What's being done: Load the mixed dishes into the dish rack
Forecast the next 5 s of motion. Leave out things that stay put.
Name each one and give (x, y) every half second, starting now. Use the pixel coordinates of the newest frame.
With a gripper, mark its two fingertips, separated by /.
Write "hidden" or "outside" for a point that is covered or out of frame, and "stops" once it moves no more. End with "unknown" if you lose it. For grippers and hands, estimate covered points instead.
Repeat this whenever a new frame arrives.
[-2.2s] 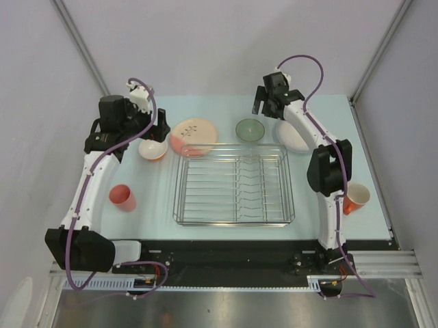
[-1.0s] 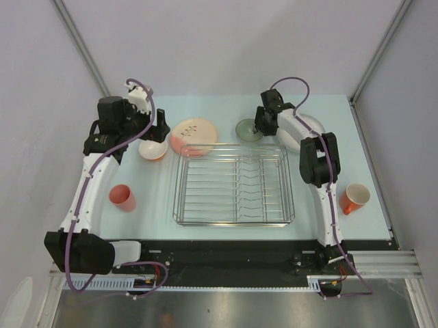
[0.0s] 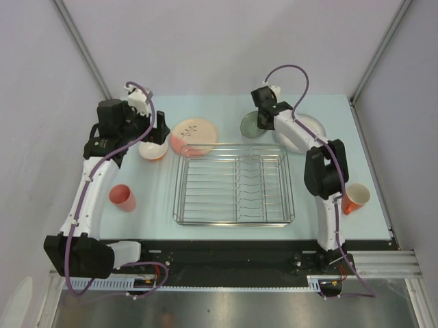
green bowl: (255, 124) hidden hidden hidden (272, 171) stops
robot's left gripper: (146, 123)/(169, 130) (148, 124)/(170, 131) (149, 125)/(171, 132) (150, 126)/(172, 132) (151, 126)/(172, 133) (151, 126)/(173, 132) (150, 131)/(172, 137) (143, 142)/(163, 149) (149, 146)/(168, 154) (148, 144)/(167, 152) (150, 147)/(166, 155)
robot's right gripper: (267, 126)/(269, 126) (286, 132)/(288, 132) (286, 157)/(287, 157) (289, 163)/(290, 163) (288, 165)/(289, 165) (273, 170)/(289, 168) (266, 138)/(291, 144) (321, 132)/(344, 146) (315, 134)/(338, 147) (309, 136)/(331, 148) (309, 138)/(331, 149)

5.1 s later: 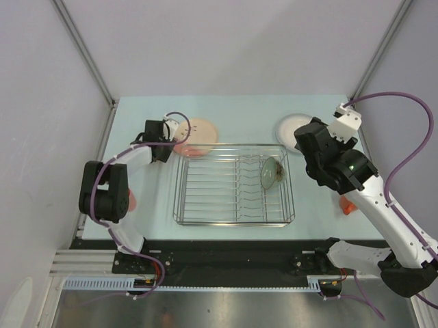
orange and white bowl: (153, 149) hidden (181, 107) (228, 147) (272, 175) (287, 184) (285, 190) (277, 195) (275, 201) (276, 205) (276, 205)
robot's left gripper: (152, 149)/(164, 155) (157, 155)/(157, 155) (171, 106)/(171, 106) (244, 178)/(245, 178) (279, 178)/(279, 178) (299, 196)/(299, 196) (291, 189)/(291, 188) (284, 193)/(284, 193) (275, 196)/(286, 190) (281, 187)/(291, 183) (254, 133)/(265, 143)
robot's right gripper: (309, 138)/(331, 149) (311, 139)/(332, 151) (311, 140)/(330, 150) (332, 142)/(350, 156) (345, 146)/(363, 161) (358, 154)/(375, 170) (355, 156)/(371, 172) (353, 158)/(369, 173) (351, 158)/(367, 173) (347, 156)/(365, 173) (337, 157)/(357, 175)

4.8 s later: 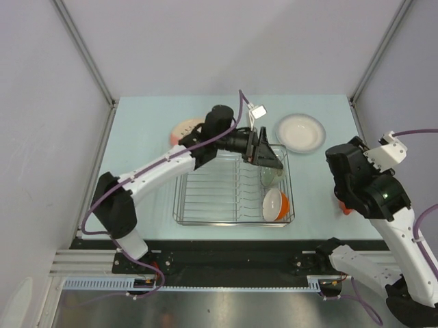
white deep plate: (300, 133) (300, 133) (300, 133) (300, 133) (300, 133) (300, 133) (299, 133) (290, 129) (282, 116) (271, 113) (256, 125)
robot's left gripper: (275, 164)/(283, 166) (213, 106)/(230, 121) (184, 121)/(202, 129) (181, 117)/(199, 126) (181, 121)/(199, 130) (178, 123)/(197, 133) (177, 125)/(196, 135) (176, 128)/(195, 137) (174, 129)/(193, 137) (172, 133)/(191, 141) (172, 136)/(191, 143)
robot's right gripper: (342, 154)/(361, 172) (336, 151)/(350, 170) (309, 143)/(318, 158) (308, 148)/(316, 162) (310, 140)/(317, 154) (312, 145)/(314, 149) (312, 143)/(314, 146) (308, 133)/(308, 133) (297, 111)/(297, 111) (288, 102)/(288, 102) (274, 119)/(274, 119)

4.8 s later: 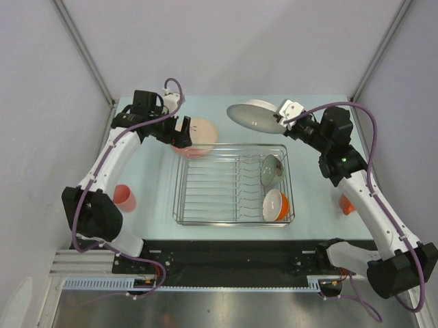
white deep plate: (257, 118) (254, 137) (253, 139) (252, 141) (252, 143) (251, 143) (253, 143) (256, 141) (252, 140) (246, 143) (244, 145)
robot's right gripper: (276, 112)/(276, 112) (271, 129)/(271, 129) (266, 131)/(266, 131) (264, 130)/(264, 130) (263, 134)/(263, 134) (262, 133)/(262, 133) (264, 134)/(264, 134) (269, 130)/(269, 130) (264, 128)/(264, 128) (254, 133)/(254, 133) (255, 135)/(255, 135)

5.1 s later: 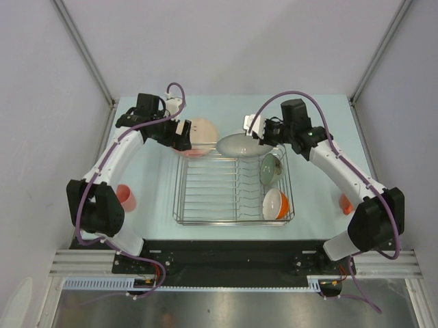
green bowl: (271, 169) (271, 167) (270, 165) (270, 164) (270, 164) (270, 164) (270, 164) (270, 164) (270, 164) (272, 163) (283, 161)
orange and white bowl: (276, 205) (277, 201) (277, 198) (277, 197) (277, 197) (277, 197) (277, 197) (277, 197) (278, 196) (279, 196) (287, 194)
white deep plate: (244, 145) (245, 144) (246, 146) (248, 146) (248, 146) (248, 146) (248, 146) (248, 146) (249, 145) (251, 145) (264, 142)
wire dish rack: (234, 184) (235, 182) (235, 180) (235, 180) (235, 180) (235, 180) (235, 180) (235, 180) (235, 179) (237, 178) (247, 174)
robot's left gripper: (172, 140)/(190, 147) (171, 141)/(190, 148) (171, 141)/(189, 148) (171, 141)/(189, 148) (171, 140)/(189, 147) (161, 105)/(181, 107) (161, 131)/(180, 132) (158, 135)/(178, 136) stops
robot's right gripper: (254, 135)/(254, 135) (256, 134)/(256, 134) (261, 141)/(262, 138) (261, 162)/(269, 141) (266, 147)/(279, 125) (285, 103)/(306, 103) (232, 104)/(251, 103) (173, 125)/(193, 110) (164, 168)/(177, 150) (171, 168)/(183, 153) (187, 154)/(198, 144)

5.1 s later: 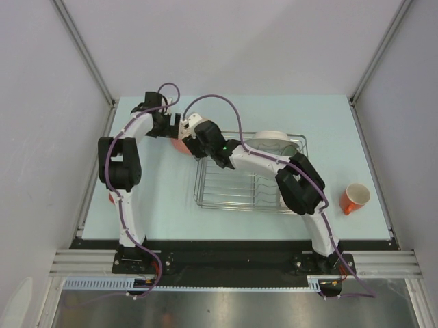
green bowl: (289, 161) (297, 160) (300, 160) stops
orange and white bowl: (292, 193) hidden hidden (303, 193) stops
white deep plate: (271, 141) (279, 140) stops
pink and cream plate: (194, 137) (192, 137) (180, 145) (164, 156) (161, 159) (160, 158) (161, 158) (160, 156) (160, 153) (161, 148) (168, 147)
wire dish rack: (252, 172) (259, 170) stops
robot's left gripper: (157, 136)/(177, 138) (155, 140)/(174, 146) (142, 151)/(161, 158) (127, 166)/(144, 172) (131, 167)/(146, 173) (137, 168)/(148, 171) (137, 168)/(148, 171) (138, 168)/(148, 170) (138, 168)/(149, 170) (149, 168)/(158, 169) (155, 164)/(170, 165)
robot's right gripper: (195, 150)/(207, 140) (208, 145)/(222, 135) (195, 132)/(210, 121) (177, 147)/(191, 137) (175, 156)/(187, 150) (174, 159)/(185, 155) (180, 156)/(184, 155) (179, 155)/(183, 155) (173, 147)/(177, 147) (162, 148)/(165, 148) (171, 149)/(174, 148)

